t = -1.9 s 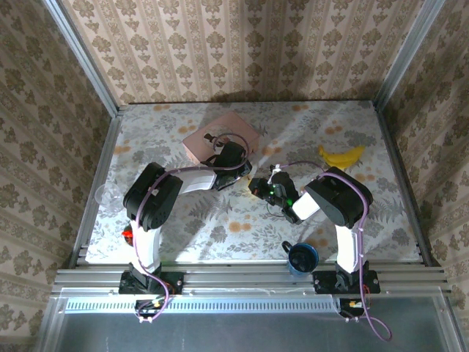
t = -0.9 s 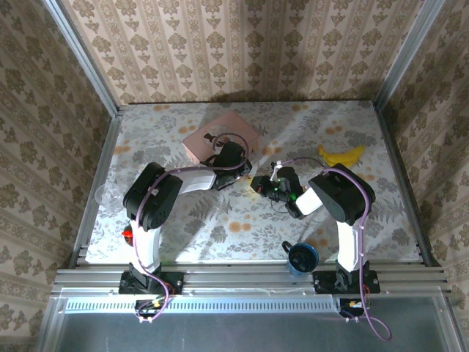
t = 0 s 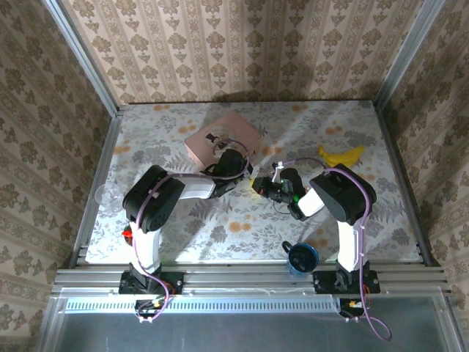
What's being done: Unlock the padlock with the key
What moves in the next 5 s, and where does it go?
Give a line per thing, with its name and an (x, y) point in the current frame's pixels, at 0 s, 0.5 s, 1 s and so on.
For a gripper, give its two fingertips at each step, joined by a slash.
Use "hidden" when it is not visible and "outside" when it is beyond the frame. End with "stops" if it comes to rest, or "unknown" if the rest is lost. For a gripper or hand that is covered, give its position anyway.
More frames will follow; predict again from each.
key with yellow head: (252, 181) (253, 182) (253, 182) (253, 182) (254, 182) (254, 183) (254, 184) (255, 185) (256, 186) (257, 187) (265, 185)
robot's right gripper: (252, 182)/(252, 182) (253, 182)/(253, 182) (253, 182)/(253, 182) (253, 182)/(253, 182) (255, 181)/(255, 181) (253, 183)/(253, 183) (253, 184)/(253, 184) (255, 184)/(255, 184) (256, 185)/(256, 185) (258, 186)/(258, 186) (265, 186)/(265, 186)

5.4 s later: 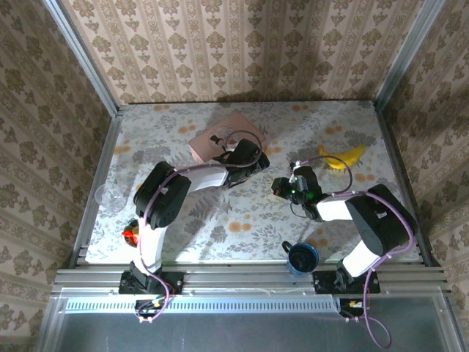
robot's left gripper: (245, 171)/(263, 161) (219, 176)/(238, 167) (223, 166)/(244, 160) (228, 172)/(250, 167) (232, 169)/(254, 165) (227, 167)/(248, 161) (224, 170)/(242, 165) (223, 177)/(238, 173) (227, 171)/(240, 168) (227, 172)/(237, 169) (229, 173)/(238, 171)

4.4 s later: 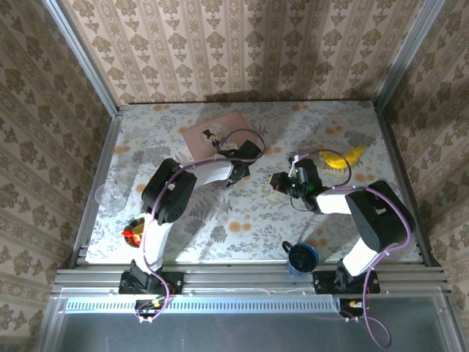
key with yellow head: (271, 178) (271, 178) (271, 178) (264, 185) (257, 188) (255, 186) stops
robot's left gripper: (227, 172)/(238, 169) (229, 173)/(239, 171) (230, 173)/(237, 172) (240, 175)/(246, 173) (246, 174)/(252, 171) stops
robot's right gripper: (272, 179)/(272, 179) (272, 179)/(272, 179) (271, 179)/(271, 179) (263, 185)/(263, 185) (258, 189)/(258, 189) (256, 186)/(256, 186) stops

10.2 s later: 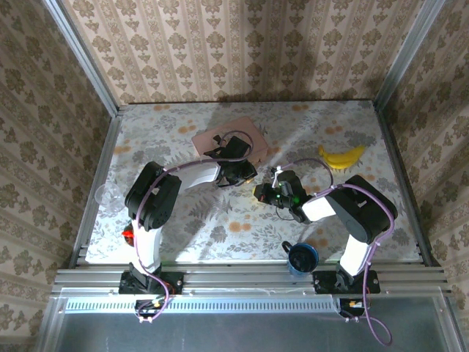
robot's right gripper: (255, 190)/(255, 190) (254, 190)/(254, 190) (255, 190)/(255, 190) (255, 190)/(255, 190) (256, 189)/(256, 189) (256, 189)/(256, 189) (254, 185)/(254, 185) (254, 184)/(254, 184) (253, 182)/(253, 182) (252, 180)/(257, 182) (256, 179)/(265, 183)

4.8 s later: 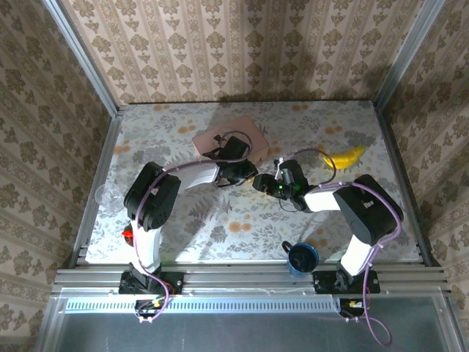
small brass padlock: (251, 179) (251, 179) (251, 179) (250, 179) (249, 178) (246, 177) (244, 176) (243, 174) stops
robot's left gripper: (250, 178)/(255, 175) (249, 179)/(255, 175) (250, 179)/(255, 175) (250, 179)/(255, 175) (247, 178)/(252, 175) (243, 179)/(254, 172) (243, 182)/(263, 170) (232, 182)/(251, 170) (236, 170)/(247, 164) (238, 171)/(247, 165) (243, 168)/(247, 165)
robot's right gripper: (254, 181)/(264, 185) (259, 177)/(264, 179) (257, 184)/(261, 186) (254, 181)/(257, 182) (252, 181)/(252, 181) (250, 180)/(250, 180) (248, 179)/(248, 179) (248, 176)/(248, 176) stops

